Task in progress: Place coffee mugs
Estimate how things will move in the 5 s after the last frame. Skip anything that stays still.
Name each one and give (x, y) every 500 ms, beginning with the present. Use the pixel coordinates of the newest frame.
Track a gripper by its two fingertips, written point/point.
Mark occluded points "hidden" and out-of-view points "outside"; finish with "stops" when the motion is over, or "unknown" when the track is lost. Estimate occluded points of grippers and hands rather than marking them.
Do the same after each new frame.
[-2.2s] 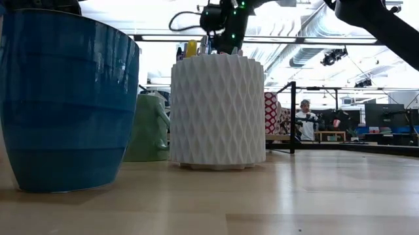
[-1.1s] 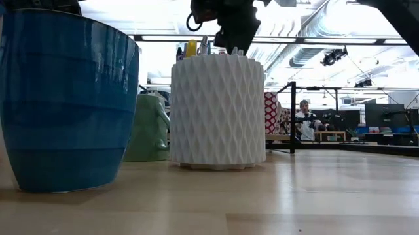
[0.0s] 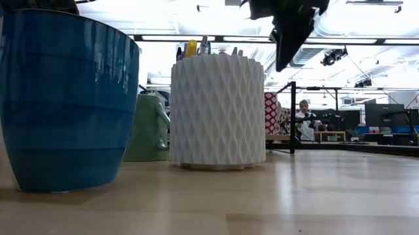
robot's left gripper: (73, 54)/(71, 49) (90, 53)/(89, 47) (126, 64)/(124, 58) (140, 75)/(137, 69) (131, 85)/(127, 79) (120, 90)/(116, 84) (128, 90)/(124, 85) (152, 92)/(150, 89) (184, 95)/(183, 92) (213, 96)/(212, 94) (225, 91)/(224, 89)
robot's right gripper: (282, 70)/(280, 71) (299, 98)/(297, 100) (286, 92)/(285, 93) (288, 92)/(286, 94) (292, 95)/(290, 96) (295, 96)/(293, 98) (280, 92)/(279, 93) (279, 90)/(277, 92) (281, 93)/(279, 94) (279, 112)/(278, 112) (274, 115)/(273, 115)

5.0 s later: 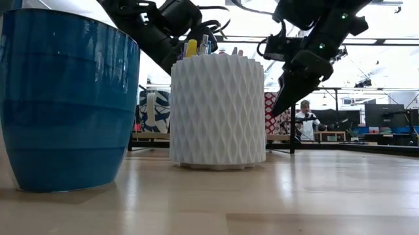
green mug: hidden hidden hidden hidden hidden (240, 133) (247, 128) (247, 121) (244, 114) (239, 108) (249, 112)
robot's right gripper: (274, 115)/(273, 115) (260, 122)/(260, 122) (254, 139)/(254, 139) (253, 138)/(253, 138) (256, 134)/(256, 134) (268, 119)/(268, 119) (271, 108)/(271, 108) (260, 99)/(260, 99) (248, 79)/(248, 80) (241, 72)/(241, 72) (235, 72)/(235, 73)

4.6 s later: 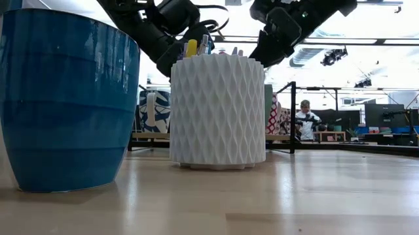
green mug: (239, 108) (252, 113) (264, 118) (262, 117) (250, 114) (238, 111) (255, 117) (275, 123) (320, 115) (367, 118) (380, 121)
robot's left gripper: (221, 88)/(220, 86) (222, 88)/(221, 86) (224, 84)/(224, 81) (228, 80)/(227, 78) (230, 77)/(230, 75) (230, 77)/(229, 75) (227, 82)/(226, 80) (226, 82)/(225, 80) (224, 85)/(223, 82) stops
robot's right gripper: (240, 72)/(240, 72) (236, 74)/(236, 74) (254, 92)/(254, 92) (245, 82)/(245, 82) (235, 76)/(235, 76) (229, 74)/(229, 74) (244, 89)/(244, 89) (258, 97)/(258, 98) (291, 95)/(291, 95) (326, 100)/(326, 100) (344, 108)/(344, 108)

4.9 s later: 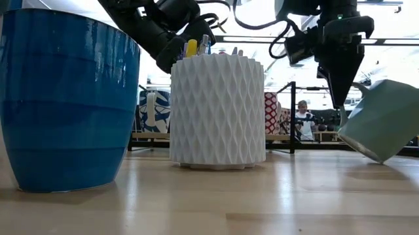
green mug: (382, 120) (372, 123) (362, 126) (352, 129) stops
glossy blue mug: (68, 99) (68, 99) (68, 99) (68, 99) (68, 99) (68, 99) (64, 99) (54, 96) (39, 93) (54, 92) (155, 36)
robot's left gripper: (223, 86)/(222, 84) (222, 86)/(221, 84) (217, 91)/(216, 89) (217, 92)/(215, 90) (188, 104)/(185, 103) (142, 41)/(136, 33) (126, 52)/(117, 40) (105, 40)/(93, 24) (115, 84)/(104, 73) (106, 86)/(106, 86) (169, 30)/(169, 30)
robot's right gripper: (343, 108)/(343, 108) (333, 110)/(333, 111) (320, 123)/(319, 123) (297, 117)/(296, 118) (256, 76)/(256, 79) (275, 83)/(274, 85) (281, 85)/(279, 87) stops

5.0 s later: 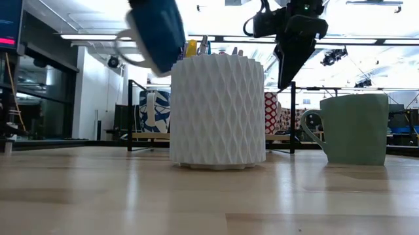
robot's left gripper: (169, 30)/(169, 30) (181, 46)/(181, 46) (189, 70)/(189, 70) (192, 85)/(192, 85) (194, 98)/(194, 98) (193, 99)/(193, 99) (192, 100)/(192, 100) (190, 102)/(190, 102) (191, 104)/(191, 104) (193, 101)/(194, 101) (176, 69)/(177, 68)
robot's right gripper: (283, 87)/(281, 88) (303, 87)/(299, 87) (329, 79)/(324, 78) (339, 71)/(334, 71) (346, 68)/(341, 68) (344, 67)/(339, 68) (344, 67)/(339, 68) (344, 67)/(339, 68) (344, 67)/(339, 68) (344, 67)/(339, 68) (350, 71)/(345, 71)

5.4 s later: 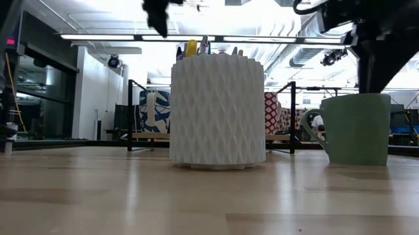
green mug: (354, 129) (354, 129) (354, 129) (354, 129) (354, 129) (331, 122) (279, 70) (225, 43) hidden hidden hidden
robot's left gripper: (166, 30)/(167, 27) outside (87, 1)/outside (62, 24)/(59, 18) (62, 20)/(60, 14) (70, 20)/(68, 14) (71, 19)/(69, 14) (79, 18)/(76, 13) (82, 22)/(79, 17) (85, 33)/(83, 29) (81, 56)/(79, 53)
robot's right gripper: (371, 96)/(365, 94) (351, 99)/(346, 97) (326, 56)/(324, 60) (344, 83)/(342, 85) (358, 114)/(356, 114) (342, 130)/(342, 130) (276, 69)/(276, 69) (218, 39)/(218, 39) (189, 73)/(189, 73) (189, 95)/(189, 95) (190, 104)/(190, 104)

